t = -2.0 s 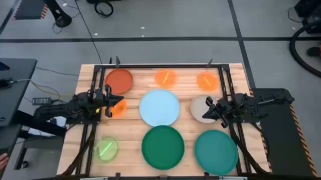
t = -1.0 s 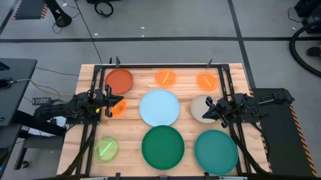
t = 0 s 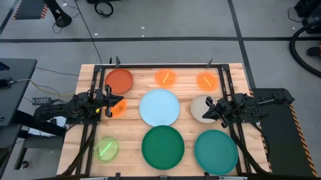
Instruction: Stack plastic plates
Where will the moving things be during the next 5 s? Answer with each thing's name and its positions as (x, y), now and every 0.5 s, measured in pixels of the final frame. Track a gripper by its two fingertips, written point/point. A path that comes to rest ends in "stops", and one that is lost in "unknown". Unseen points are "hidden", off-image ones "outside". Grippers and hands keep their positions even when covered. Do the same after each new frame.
dark green plate: (163, 147) (163, 147) (163, 147) (163, 147) (163, 147) (163, 147) (163, 147) (162, 147) (161, 148) (160, 136) (159, 110)
robot's right gripper: (203, 117)/(202, 117) (201, 105)/(201, 104) (210, 91)/(210, 90) (210, 106)/(209, 106) (190, 140)/(189, 139) (172, 169)/(170, 166) (174, 178)/(170, 171) (178, 165)/(174, 160) (178, 163)/(176, 161) (167, 156)/(167, 156) (162, 123)/(162, 122)

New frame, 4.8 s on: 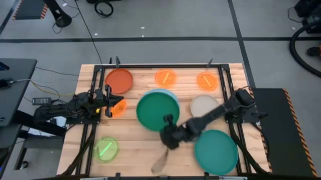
dark green plate: (158, 111) (161, 107) (160, 106) (160, 105) (160, 104) (160, 104) (160, 104) hidden hidden (160, 104) hidden
teal plate: (216, 152) (216, 152) (216, 152) (216, 152) (216, 152) (216, 152) (202, 144) (174, 119) (159, 103) stops
robot's left gripper: (124, 97)/(124, 98) (124, 97)/(124, 98) (124, 97)/(124, 98) (124, 97)/(124, 98) (124, 97)/(124, 98) (124, 97)/(124, 98) (124, 97)/(124, 98) (124, 97)/(124, 98) (124, 97)/(124, 98) (123, 97)/(123, 97) (120, 89)/(120, 90)
robot's right gripper: (162, 132)/(162, 131) (164, 124)/(164, 123) (164, 122)/(163, 120) (167, 134)/(166, 127) (195, 168)/(197, 161) (200, 169)/(204, 164) (203, 160)/(203, 159) (174, 137)/(174, 137) (165, 117)/(164, 116) (163, 116)/(163, 116) (163, 122)/(161, 118)

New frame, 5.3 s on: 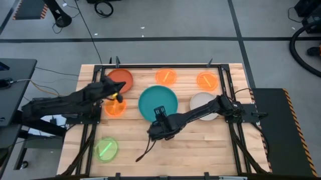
terracotta red plate: (119, 81) (119, 81) (119, 81) (121, 82) (136, 91) (150, 99) (155, 100) (159, 101) stops
beige plate: (205, 107) (205, 107) (205, 107) (205, 107) (205, 107) (205, 107) (205, 107) (205, 107) (205, 107) (205, 106) (188, 107)
robot's left gripper: (126, 83)/(126, 83) (126, 84)/(128, 85) (128, 86)/(131, 89) (130, 87)/(130, 87) (141, 98)/(142, 98) (156, 117)/(156, 117) (162, 112)/(162, 113) (161, 111)/(161, 115) (150, 119)/(149, 126) (144, 133)/(142, 140) (143, 132)/(141, 139)
robot's right gripper: (161, 123)/(159, 117) (163, 127)/(161, 120) (162, 129)/(161, 122) (163, 129)/(162, 123) (175, 128)/(176, 121) (181, 126)/(183, 118) (185, 120)/(187, 114) (189, 121)/(192, 114) (195, 120)/(198, 114) (194, 117)/(197, 113) (196, 118)/(196, 118)

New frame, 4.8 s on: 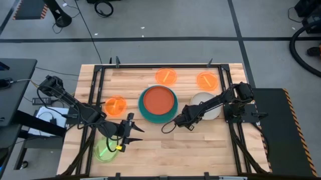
beige plate: (206, 106) (168, 108) (159, 98) stops
small translucent orange plate: (115, 107) (115, 107) (115, 107) (115, 107) (115, 107) (115, 107) (115, 107) (115, 105) (119, 105) (142, 101) (156, 98)
robot's left gripper: (144, 132)/(142, 139) (137, 134)/(135, 141) (119, 126)/(120, 132) (117, 122)/(119, 128) (115, 115)/(118, 120) (122, 112)/(125, 116) (122, 109)/(125, 112) (123, 109)/(124, 109) (127, 110)/(127, 110) (153, 110)/(153, 110) (163, 110)/(163, 110)
robot's right gripper: (198, 118)/(198, 117) (177, 122)/(176, 121) (166, 111)/(166, 111) (165, 111)/(164, 109) (160, 124)/(158, 117) (163, 155)/(161, 147) (163, 158)/(162, 150) (163, 155)/(161, 147) (168, 155)/(166, 148) (187, 134)/(188, 126) (188, 130)/(189, 123)

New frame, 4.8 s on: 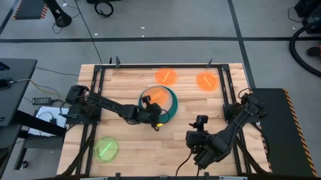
small translucent orange plate: (207, 81) (207, 81) (207, 81) (207, 81) (207, 81) (208, 80) (194, 85) (164, 97) (156, 99) stops
robot's left gripper: (159, 107)/(159, 108) (161, 108)/(162, 109) (153, 107)/(155, 112) (149, 109)/(150, 115) (139, 114)/(140, 118) (139, 117)/(139, 122) (138, 106)/(138, 110) (136, 87)/(137, 90) (134, 82)/(136, 86) stops
robot's right gripper: (188, 132)/(190, 124) (187, 125)/(188, 118) (195, 103)/(198, 97) (195, 90)/(199, 86) (197, 84)/(202, 81) (198, 83)/(200, 82) (192, 83)/(192, 83) (164, 106)/(164, 106) (161, 108)/(161, 108) (164, 90)/(165, 85) (172, 71)/(176, 69)

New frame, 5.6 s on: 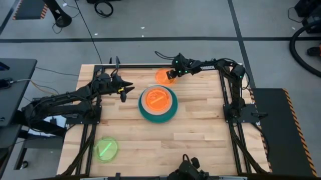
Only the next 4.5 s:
small translucent orange plate: (166, 78) (166, 77) (165, 78) (164, 77) (162, 66) (157, 91) (157, 99) stops
robot's left gripper: (133, 84)/(134, 88) (134, 86)/(135, 89) (134, 86)/(135, 89) (132, 88)/(133, 92) (129, 101)/(128, 106) (127, 112)/(125, 117) (126, 127)/(123, 132) (122, 138)/(121, 144) (113, 137)/(113, 142) (113, 136)/(112, 140)
robot's right gripper: (169, 75)/(173, 73) (172, 70)/(176, 69) (171, 74)/(174, 73) (173, 73)/(173, 73) (173, 58)/(173, 58) (165, 85)/(165, 85) (165, 92)/(165, 92) (163, 92)/(167, 90) (158, 114)/(162, 107) (160, 125)/(164, 117)

